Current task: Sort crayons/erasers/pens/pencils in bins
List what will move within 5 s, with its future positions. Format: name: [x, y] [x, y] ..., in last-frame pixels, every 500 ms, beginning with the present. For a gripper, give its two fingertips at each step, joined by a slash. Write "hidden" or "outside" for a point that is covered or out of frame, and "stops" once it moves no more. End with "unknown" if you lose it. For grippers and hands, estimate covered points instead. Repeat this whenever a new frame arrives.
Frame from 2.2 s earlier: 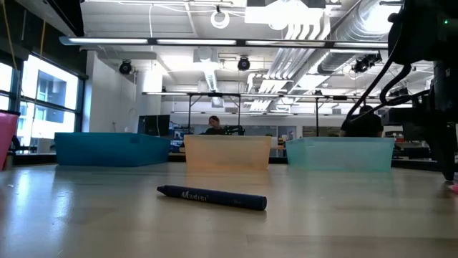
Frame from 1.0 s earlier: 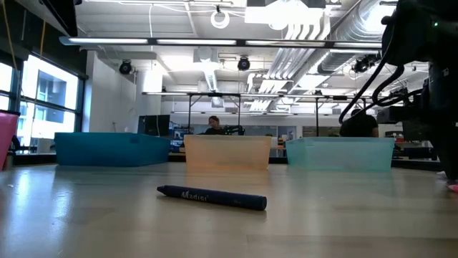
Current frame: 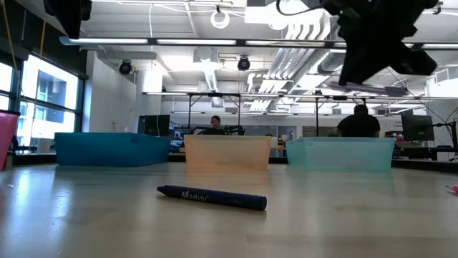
light purple pen: [367, 89] [322, 39] [301, 1] hidden hidden hidden hidden hidden [187, 28] [153, 66] [130, 97]
robot's left gripper: [77, 41]/[77, 24] [175, 1]/outside outside outside outside outside outside outside [195, 33]/[196, 32] [152, 71]/[153, 70] [120, 115]/[121, 115]
robot's right gripper: [342, 88]/[345, 91] [303, 41]/[306, 44] outside outside outside outside outside outside outside [266, 5]/[274, 18] [272, 27]/[279, 36]

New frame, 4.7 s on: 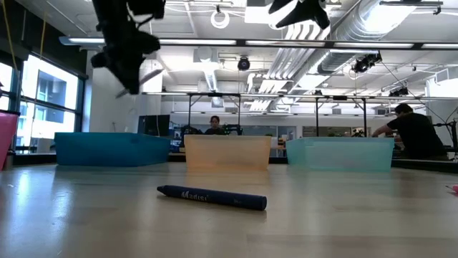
light purple pen: [140, 83] [123, 107] [110, 126] hidden hidden hidden hidden hidden hidden hidden hidden
robot's left gripper: [136, 92]/[137, 92] [116, 123]/[118, 123] [106, 133]/[108, 133] [111, 136]/[114, 136] [106, 144]/[113, 143] [115, 116]/[122, 114] [127, 85]/[132, 80] [127, 77]/[131, 72] [127, 76]/[129, 70] [125, 73]/[128, 67] [125, 73]/[127, 66]
robot's right gripper: [268, 16]/[276, 27] [274, 31]/[282, 40] [276, 33]/[283, 41] [276, 33]/[283, 41] [278, 36]/[285, 43] [286, 33]/[295, 45] [302, 21]/[316, 35] [329, 8]/[354, 26] outside outside outside

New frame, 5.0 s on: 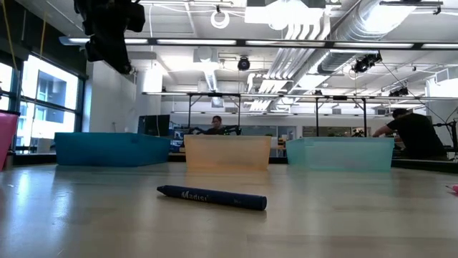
pink pencil: [454, 188] [454, 188] [454, 188] [454, 188] [450, 190] [443, 190] [434, 189] [413, 115] [376, 49] [354, 54] [345, 90]
robot's right gripper: outside outside outside outside outside outside outside outside [402, 49]/[403, 49] [372, 56]/[372, 56] [364, 91]/[365, 91]

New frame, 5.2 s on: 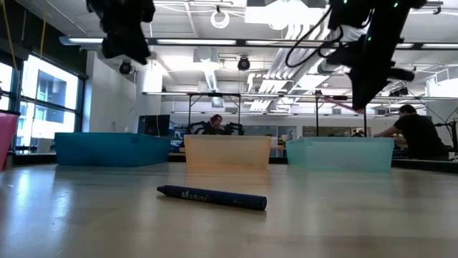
pink pencil: [341, 105] [334, 124] [336, 143] hidden hidden hidden hidden hidden hidden hidden hidden
robot's left gripper: [146, 65]/[148, 58] [177, 39]/[180, 31] [185, 37]/[188, 26] [206, 54]/[209, 42] [214, 57]/[215, 42] [227, 2]/outside outside outside [210, 93]/[194, 82] [208, 162]/[190, 164] [211, 181]/[189, 187]
robot's right gripper: [357, 109]/[357, 109] [351, 127]/[351, 127] [358, 144]/[358, 144] [355, 148]/[360, 148] [341, 125]/[348, 126] [335, 91]/[344, 96] [335, 80]/[345, 86] stops

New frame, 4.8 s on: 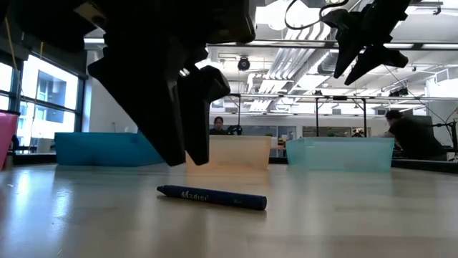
dark blue crayon: [213, 197] [213, 197] [210, 196] [210, 196] [230, 142] [251, 87] [235, 104] [228, 130] [226, 155] [225, 162] [224, 165]
robot's left gripper: [212, 172]/[193, 175] [201, 215]/[177, 230] [190, 222]/[188, 223] [190, 214]/[190, 214] [228, 138]/[228, 138] [245, 92]/[245, 92] [229, 104]/[229, 104] [219, 132]/[219, 132] [214, 152]/[214, 152] [213, 153]/[215, 152] [209, 138]/[212, 136]
robot's right gripper: [336, 79]/[345, 85] [336, 79]/[346, 85] [337, 79]/[346, 85] [337, 79]/[346, 85] [334, 74]/[342, 81] [327, 49]/[333, 59] [309, 25]/[315, 38] [278, 23]/[286, 37] [267, 25]/[278, 37] [293, 40]/[313, 54] [352, 52]/[381, 64]

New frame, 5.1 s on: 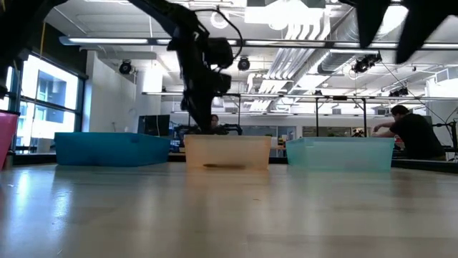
blue eraser: hidden hidden hidden hidden hidden hidden hidden [311, 108] [262, 75] [213, 31] [208, 1]
robot's left gripper: [206, 131]/[209, 128] [204, 79]/[205, 72] [183, 29]/[182, 19] [174, 22]/[173, 14] [174, 23]/[174, 14] [173, 26]/[173, 19] [164, 32]/[164, 26] [151, 29]/[149, 22] [151, 27]/[149, 17] [149, 25]/[148, 8] [155, 9]/outside
robot's right gripper: [368, 52]/[400, 64] outside outside outside outside outside outside [407, 170]/[435, 178] [230, 65]/[246, 74] [207, 32]/[219, 39] outside

